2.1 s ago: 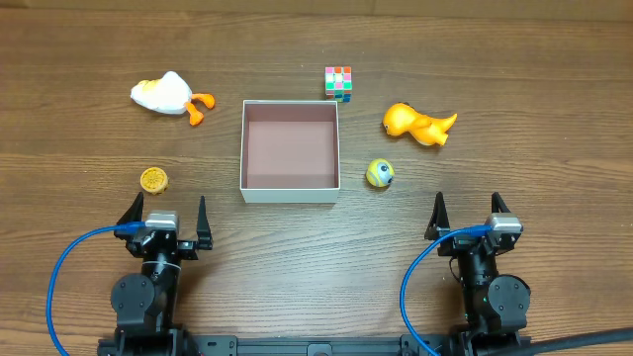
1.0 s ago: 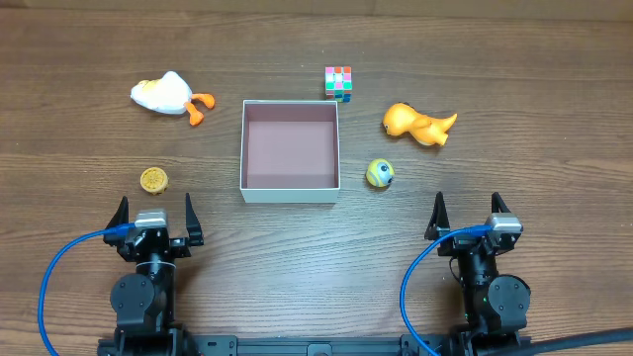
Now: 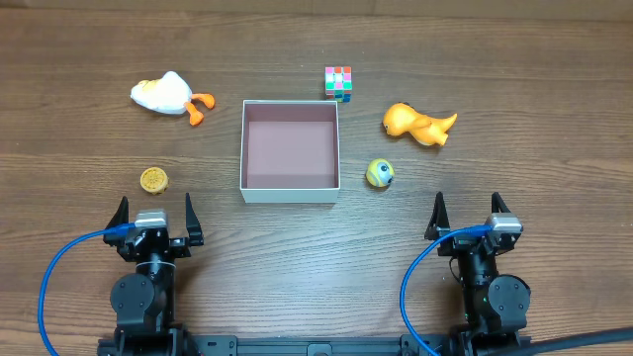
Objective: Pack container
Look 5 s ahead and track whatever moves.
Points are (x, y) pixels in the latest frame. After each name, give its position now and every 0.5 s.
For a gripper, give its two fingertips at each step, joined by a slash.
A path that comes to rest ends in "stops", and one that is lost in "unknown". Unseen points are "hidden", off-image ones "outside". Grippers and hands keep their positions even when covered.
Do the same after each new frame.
robot's right gripper: (439, 194)/(491, 194) (439, 193)/(489, 194) (420, 192)/(467, 182) (374, 176)/(403, 170) (389, 122)/(430, 127) (389, 87)/(436, 91) (342, 91)/(388, 82) (334, 79)/(378, 70) (352, 39)/(401, 35) (344, 64)/(388, 62) (335, 29)/(378, 32)

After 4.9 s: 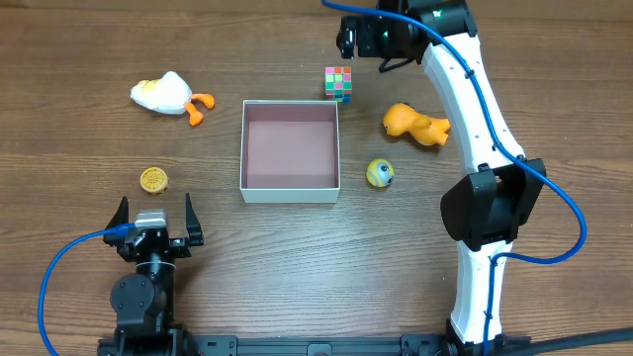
multicolored puzzle cube: (338, 84) (338, 84) (338, 84) (338, 84) (338, 84) (341, 84) (344, 84) (347, 79) (352, 68) (365, 60) (344, 78)
robot's right gripper: (338, 40)/(381, 40) (335, 39)/(377, 43) (332, 74)/(371, 76) (319, 75)/(359, 73) (321, 81)/(355, 80) (325, 81)/(353, 80) (333, 83)/(357, 82) (334, 83)/(357, 81) (340, 73)/(363, 72) (356, 46)/(383, 46) (345, 71)/(372, 72)

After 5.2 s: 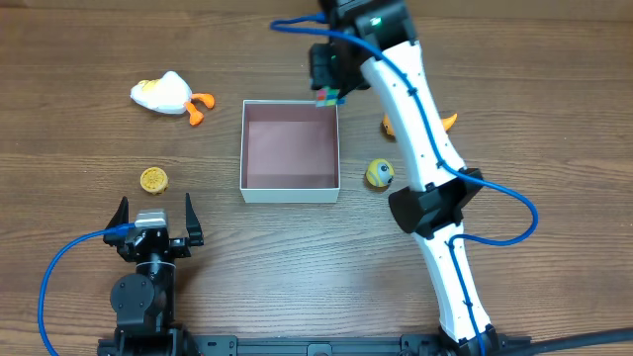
multicolored puzzle cube: (329, 89) (316, 98) (320, 97) (322, 88) (325, 89) (329, 109) (325, 117) (321, 119) (319, 119) stops
robot's right gripper: (314, 83)/(342, 82) (304, 89)/(332, 91) (306, 89)/(333, 90) (308, 80)/(336, 81) (313, 77)/(343, 77) (315, 97)/(343, 97) (312, 109)/(339, 110) (309, 113)/(335, 114) (306, 109)/(331, 110) (308, 120)/(333, 121) (305, 116)/(331, 117)

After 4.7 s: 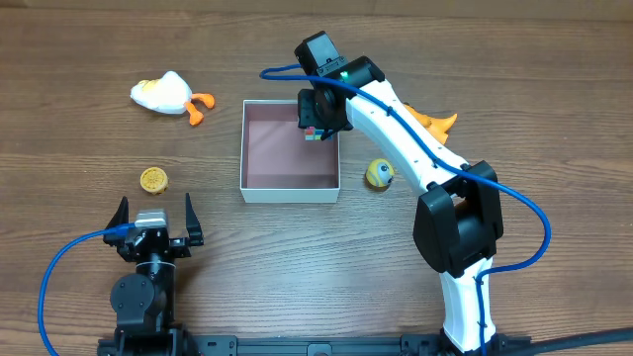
robot's right gripper: (307, 118)/(332, 119) (306, 116)/(331, 117) (303, 117)/(334, 118) (291, 124)/(336, 121) (279, 129)/(310, 125) (284, 125)/(292, 124) (285, 133)/(292, 132) (291, 137)/(293, 136) (298, 136)/(300, 135) (303, 135)/(305, 135) (297, 128)/(299, 128)

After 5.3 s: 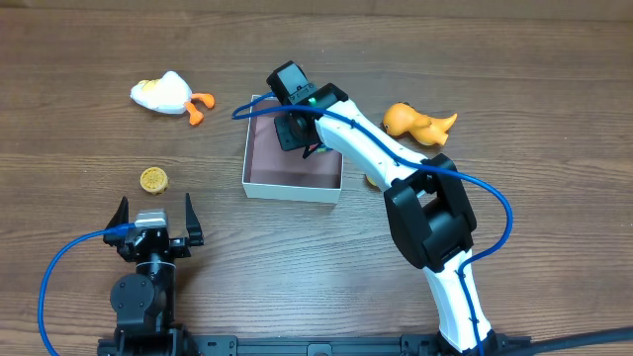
multicolored puzzle cube: (318, 135) (322, 135) (326, 134) (328, 133) (330, 131) stops
robot's right gripper: (297, 136)/(299, 135) (301, 135)/(302, 134) (306, 129)/(307, 129) (304, 121)/(305, 121) (311, 119)/(311, 119) (315, 117)/(315, 117) (303, 116)/(308, 115) (315, 101)/(354, 92) (393, 93)/(421, 94) (400, 122)/(425, 126) (393, 151)/(416, 156)

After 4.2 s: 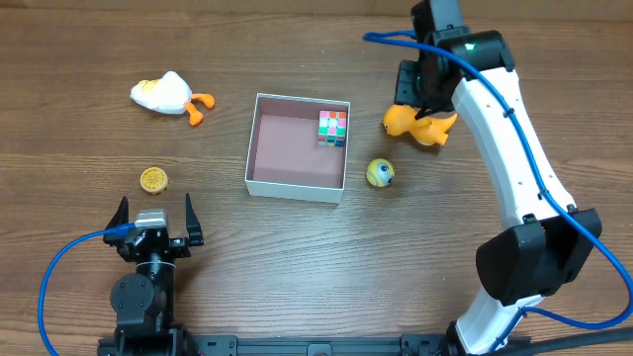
yellow ball with eyes: (380, 173) (380, 173) (380, 173) (379, 174) (379, 175) (379, 175) (380, 175) (380, 175) (381, 176) (382, 161) (381, 135)
robot's right gripper: (404, 94)/(429, 98) (398, 139)/(422, 144) (383, 157)/(406, 161) (377, 174)/(402, 178) (369, 168)/(400, 173) (371, 167)/(395, 171) (370, 167)/(397, 172) (372, 167)/(395, 171) (367, 170)/(400, 175) (376, 176)/(392, 178) (383, 138)/(399, 140)

